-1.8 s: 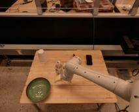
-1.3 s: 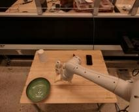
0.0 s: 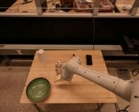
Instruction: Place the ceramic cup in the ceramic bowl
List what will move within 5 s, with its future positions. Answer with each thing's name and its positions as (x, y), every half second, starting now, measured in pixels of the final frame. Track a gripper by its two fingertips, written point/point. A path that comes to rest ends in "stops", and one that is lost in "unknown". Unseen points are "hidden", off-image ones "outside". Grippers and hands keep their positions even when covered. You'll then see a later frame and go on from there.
robot's right gripper: (69, 83)/(55, 82) (68, 70)/(53, 70) (64, 54)/(49, 54) (62, 47)/(48, 48) (62, 47)/(48, 47) (52, 43)/(38, 43) (47, 43)/(35, 46) (48, 44)/(36, 48) (47, 49)/(35, 52) (46, 51)/(34, 55) (46, 52)/(34, 54)

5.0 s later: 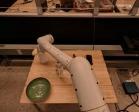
white ceramic cup: (42, 56) (42, 56) (42, 56) (42, 56) (42, 56) (42, 56) (41, 54) (41, 55) (39, 57) (34, 62) (31, 78)
robot's right gripper: (46, 52)/(34, 54) (46, 51)/(34, 54) (46, 51)/(34, 55) (43, 53)/(36, 55) (40, 54)/(39, 54) (40, 52)/(39, 52) (41, 50)/(40, 50) (40, 51)/(39, 51) (40, 51)/(39, 51) (33, 57)/(33, 58) (29, 74)/(28, 75)

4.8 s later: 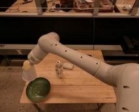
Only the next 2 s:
white ceramic cup: (29, 73) (35, 85) (35, 88) (38, 90) (39, 90)
robot's right gripper: (28, 68)/(27, 68) (32, 80)/(31, 81) (34, 81)/(31, 86) (40, 79)/(32, 91) (41, 77)/(32, 89)

